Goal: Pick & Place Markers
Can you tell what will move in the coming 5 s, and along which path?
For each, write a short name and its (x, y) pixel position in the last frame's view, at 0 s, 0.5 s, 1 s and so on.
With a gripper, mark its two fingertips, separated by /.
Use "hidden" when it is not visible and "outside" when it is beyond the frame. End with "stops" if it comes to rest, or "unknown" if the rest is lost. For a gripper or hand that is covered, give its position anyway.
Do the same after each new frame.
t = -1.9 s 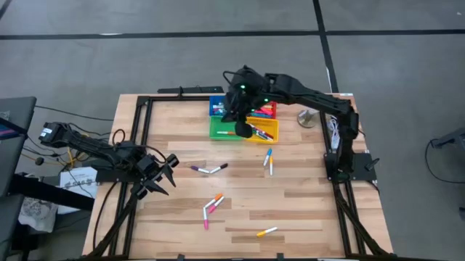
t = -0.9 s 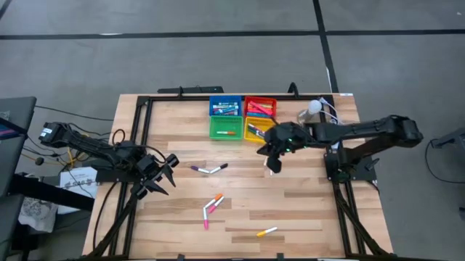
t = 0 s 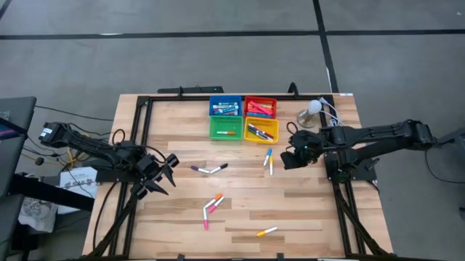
robot's right gripper: (285, 168)/(285, 168) (278, 164)/(278, 164) (272, 164)/(272, 164) (272, 166)/(272, 166) (274, 164)/(276, 163) (269, 165)/(278, 161) (269, 163)/(278, 160) (270, 165)/(278, 162) (271, 165)/(278, 162) (273, 165)/(278, 162) (277, 164)/(278, 164)

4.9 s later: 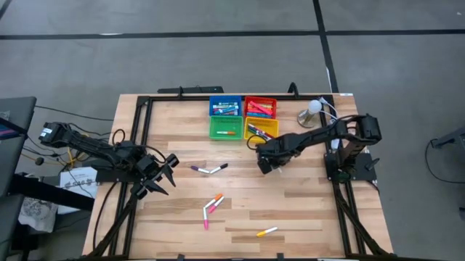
white marker with yellow cap: (277, 164) (279, 162) (264, 144) (258, 141) (257, 140) (245, 140) (233, 140) (221, 141) (218, 138) (216, 134) (215, 134)
robot's left gripper: (175, 188)/(168, 195) (175, 188)/(168, 195) (175, 188)/(168, 195) (173, 186)/(166, 193) (200, 162)/(199, 168) (202, 159)/(201, 164) (208, 130)/(208, 135) (215, 141)/(214, 144) stops
robot's right gripper: (275, 164)/(277, 163) (278, 161)/(279, 160) (262, 141)/(263, 140) (256, 138)/(257, 137) (255, 137)/(255, 136) (255, 136)/(255, 136) (235, 142)/(235, 141) (220, 141)/(220, 140) (216, 137)/(216, 136) (214, 134)/(214, 133) (214, 134)/(214, 133)

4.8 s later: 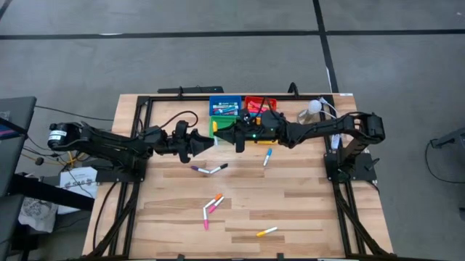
white marker with yellow cap: (215, 133) (215, 134) (215, 135) (215, 137) (216, 138) (217, 139) (215, 133) (218, 124) (225, 124) stops
robot's left gripper: (216, 141)/(214, 144) (216, 139)/(215, 142) (225, 141)/(224, 144) (225, 143)/(224, 145) (224, 144)/(224, 145) (225, 145)/(225, 146) (221, 140)/(221, 141) (224, 126)/(225, 127) (227, 128)/(228, 130) (222, 130)/(223, 131) (221, 130)/(222, 131)
robot's right gripper: (214, 133)/(214, 132) (214, 134)/(214, 133) (214, 135)/(214, 134) (214, 137)/(214, 136) (214, 139)/(214, 138) (219, 141)/(218, 139) (228, 128)/(229, 126) (252, 106)/(253, 103) (259, 95)/(260, 92) (263, 99)/(264, 96) (284, 100)/(285, 97)

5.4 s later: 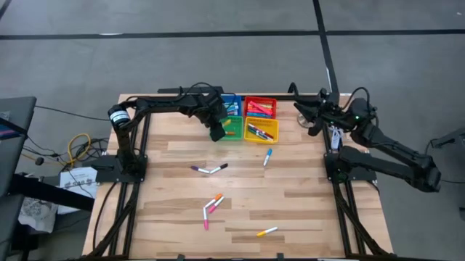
white marker with purple cap: (200, 170) (200, 170) (200, 170) (200, 170) (200, 170) (200, 170) hidden hidden hidden (201, 159) (221, 133)
robot's left gripper: (222, 130)/(222, 131) (222, 129)/(223, 132) (216, 126)/(218, 132) (204, 159)/(204, 166) (201, 160)/(201, 167) (202, 157)/(202, 164) (203, 166)/(202, 172) (201, 167)/(201, 174) (202, 170)/(202, 172) (205, 161)/(205, 163) (223, 128)/(223, 130)

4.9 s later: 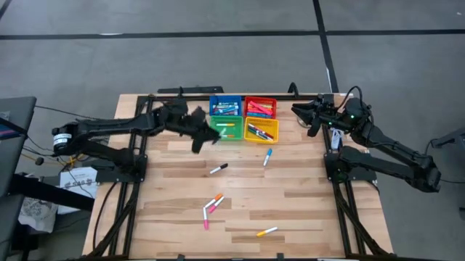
white marker with purple cap: (219, 136) (232, 122) (228, 120) (226, 126) (225, 131) stops
robot's left gripper: (221, 136)/(221, 138) (235, 120)/(235, 123) (231, 118)/(231, 120) (228, 126)/(228, 129) (226, 130)/(226, 133) (226, 127)/(226, 132) (226, 115)/(227, 123) (222, 147)/(223, 156) (214, 167)/(216, 175) (213, 180)/(215, 188) (220, 165)/(223, 171)
robot's right gripper: (291, 108)/(292, 105) (291, 108)/(292, 105) (291, 110)/(292, 107) (285, 110)/(287, 107) (284, 109)/(285, 106) (286, 107)/(287, 104) (286, 108)/(288, 104) (291, 116)/(291, 112) (298, 126)/(298, 123) (303, 121)/(304, 118) (302, 122)/(303, 119)

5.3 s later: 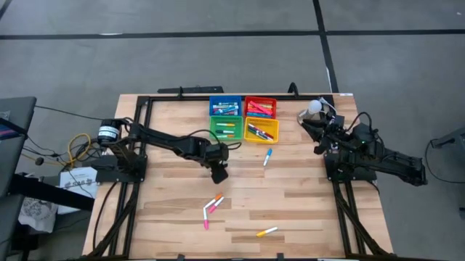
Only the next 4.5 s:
white marker with black cap: (219, 168) hidden hidden hidden hidden hidden (222, 155) (223, 142) (225, 127) (227, 125)
robot's left gripper: (220, 162)/(223, 169) (220, 163)/(223, 170) (220, 162)/(223, 169) (220, 165)/(223, 172) (221, 168)/(222, 171) (221, 168)/(222, 170) (225, 157)/(226, 159) (226, 139)/(227, 141) (229, 122)/(229, 124) (229, 125)/(230, 127)

